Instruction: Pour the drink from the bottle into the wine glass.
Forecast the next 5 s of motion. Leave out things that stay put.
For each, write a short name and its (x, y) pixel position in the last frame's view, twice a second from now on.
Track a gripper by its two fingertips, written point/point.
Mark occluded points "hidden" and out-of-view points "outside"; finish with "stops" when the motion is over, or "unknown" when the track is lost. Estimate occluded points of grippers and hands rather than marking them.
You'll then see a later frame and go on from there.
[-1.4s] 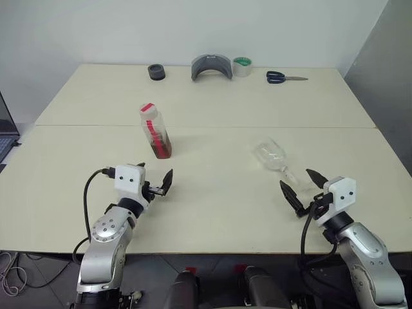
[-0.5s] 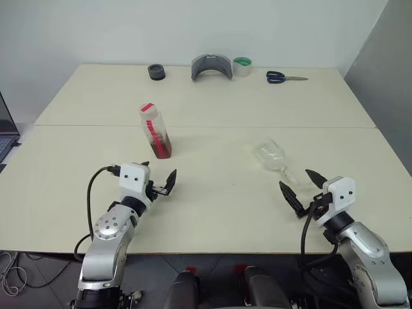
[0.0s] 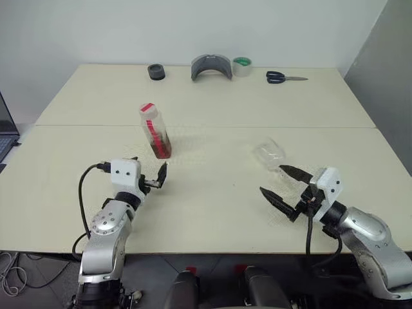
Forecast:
clear bottle with red stripe: (156, 132) (156, 132) (156, 132) (156, 132) (156, 132) (157, 132) (185, 140) (223, 155) (237, 163) (238, 163) (241, 162)
bottle cap with red stripe: (148, 110) (149, 110) (149, 110) (149, 109) (149, 109) (151, 109) (182, 118) (224, 133) (241, 144) (242, 144) (245, 144)
left gripper: (137, 157)/(166, 162) (139, 143)/(169, 146) (141, 128)/(173, 131) (141, 119)/(173, 120) (141, 118)/(173, 119) (142, 117)/(167, 117) (174, 124)/(196, 128) (220, 138)/(233, 152) (239, 146)/(246, 167) (243, 145)/(251, 164) (247, 145)/(256, 165)
right gripper: (259, 187)/(279, 165) (251, 188)/(268, 164) (243, 190)/(257, 163) (239, 188)/(253, 161) (238, 186)/(252, 159) (238, 186)/(252, 158) (242, 175)/(258, 149) (231, 155)/(251, 131) (220, 147)/(242, 124) (224, 144)/(238, 129) (228, 151)/(233, 133)

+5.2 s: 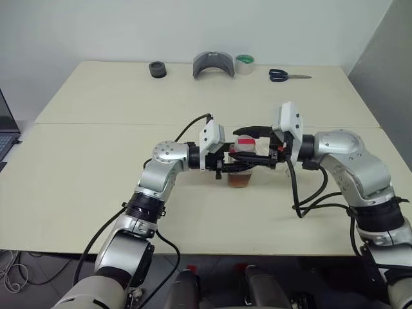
clear bottle with red stripe: (241, 162) (242, 159) (242, 156) (240, 156) (239, 156) (237, 157) (236, 157) (233, 158) (231, 157) (230, 155) (230, 154)
bottle cap with red stripe: (245, 144) (245, 140) (245, 136) (243, 135) (242, 136) (240, 136) (240, 137) (237, 138) (234, 137) (234, 133) (232, 132)
left gripper: (248, 145)/(257, 165) (248, 142)/(257, 161) (248, 140)/(257, 158) (247, 139)/(255, 158) (245, 140)/(253, 159) (244, 141)/(252, 160) (243, 141)/(251, 160) (240, 142)/(248, 160) (238, 141)/(245, 159) (237, 138)/(244, 156) (236, 137)/(243, 156)
right gripper: (229, 154)/(232, 133) (229, 144)/(237, 128) (229, 134)/(242, 123) (227, 133)/(242, 122) (225, 134)/(245, 121) (224, 134)/(247, 120) (224, 135)/(238, 124) (223, 145)/(232, 125) (227, 146)/(244, 119) (222, 137)/(243, 113) (227, 140)/(247, 117)

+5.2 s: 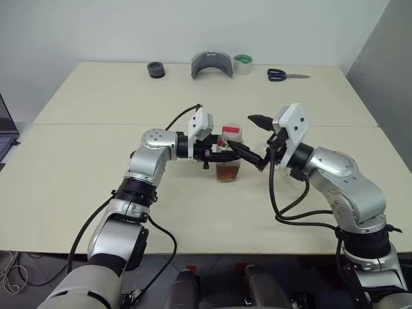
clear bottle with red stripe: (229, 154) (227, 154) (227, 154) (227, 154) (227, 154) (227, 154) (227, 154) (226, 156) (223, 158) (217, 157) (191, 143)
bottle cap with red stripe: (232, 132) (230, 133) (230, 133) (230, 135) (230, 135) (230, 135) (230, 135) (229, 136) (281, 139) (309, 154) (304, 173)
left gripper: (235, 136)/(242, 156) (234, 136)/(242, 156) (234, 137)/(242, 156) (234, 138)/(242, 156) (234, 138)/(242, 156) (234, 138)/(242, 156) (234, 138)/(242, 157) (233, 140)/(241, 158) (228, 140)/(238, 158) (220, 138)/(231, 155) (188, 126)/(204, 137)
right gripper: (227, 140)/(248, 117) (220, 144)/(240, 117) (218, 135)/(239, 109) (220, 136)/(241, 111) (221, 136)/(243, 113) (220, 136)/(241, 115) (218, 144)/(238, 120) (219, 136)/(229, 125) (272, 138)/(285, 131) (305, 146)/(324, 141) (270, 156)/(293, 144)

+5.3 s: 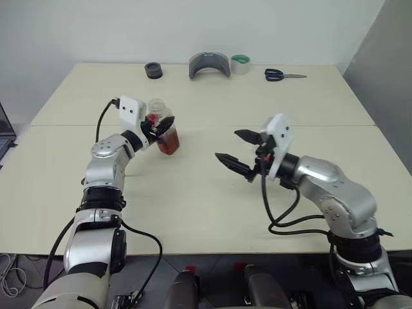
clear bottle with red stripe: (164, 127) (151, 124) (143, 123) (140, 122) (141, 122) (142, 122) (144, 121) (144, 121) (143, 121) (140, 120) (137, 121)
clear wine glass: (279, 163) (278, 162) (276, 162) (276, 162) (278, 162) (279, 163) (279, 163) (278, 162) (273, 133) (265, 99) (265, 113)
left gripper: (154, 112)/(174, 117) (141, 115)/(163, 120) (134, 122)/(157, 127) (141, 133)/(166, 141) (175, 139)/(194, 156) (208, 147)/(221, 173) (220, 152)/(228, 181) (218, 153)/(228, 182) (216, 154)/(227, 181) (209, 147)/(222, 173) (199, 139)/(214, 162)
right gripper: (215, 153)/(234, 132) (200, 153)/(219, 131) (192, 151)/(211, 129) (207, 156)/(226, 136) (249, 166)/(268, 149) (281, 173)/(299, 160) (276, 173)/(291, 162) (277, 174)/(287, 165) (269, 149)/(276, 144) (256, 117)/(262, 113) (252, 127)/(260, 124)

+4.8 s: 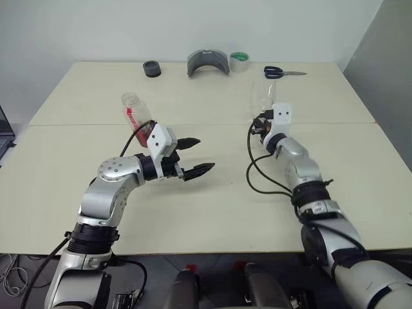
clear wine glass: (264, 109) (266, 120) (227, 125) (207, 126) (208, 125) (209, 125) (209, 125) (211, 125) stops
left gripper: (201, 141)/(215, 164) (196, 137)/(212, 159) (168, 144)/(188, 163) (156, 146)/(177, 164) (160, 139)/(181, 157) (162, 133)/(184, 152) (166, 133)/(191, 150) (140, 153)/(168, 159) (128, 144)/(154, 148) (127, 128)/(153, 134) (135, 120)/(160, 125)
right gripper: (253, 124)/(260, 120) (250, 131)/(260, 128) (217, 137)/(225, 134) (199, 140)/(209, 135) (195, 146)/(215, 133) (203, 152)/(222, 138) (221, 168)/(239, 151) (228, 193)/(241, 166) (220, 196)/(231, 167) (213, 192)/(225, 162) (212, 190)/(224, 160)

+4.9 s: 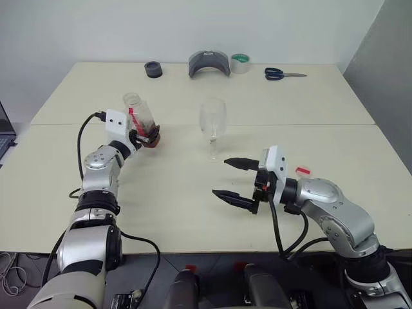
clear bottle with red stripe: (142, 121) (153, 119) (166, 104) (178, 90) (181, 84) (182, 80) (183, 75) (182, 70) (181, 69) stops
left gripper: (134, 120)/(159, 126) (142, 120)/(162, 125) (157, 107)/(172, 102) (173, 95)/(181, 80) (175, 88)/(182, 71) (174, 84)/(181, 67) (174, 78)/(182, 61) (173, 71)/(181, 55) (171, 70)/(180, 53) (171, 68)/(180, 51) (171, 66)/(180, 49)
right gripper: (212, 191)/(224, 161) (212, 187)/(226, 158) (219, 168)/(236, 141) (225, 148)/(245, 124) (227, 144)/(248, 120) (227, 148)/(246, 124) (225, 149)/(245, 125) stops

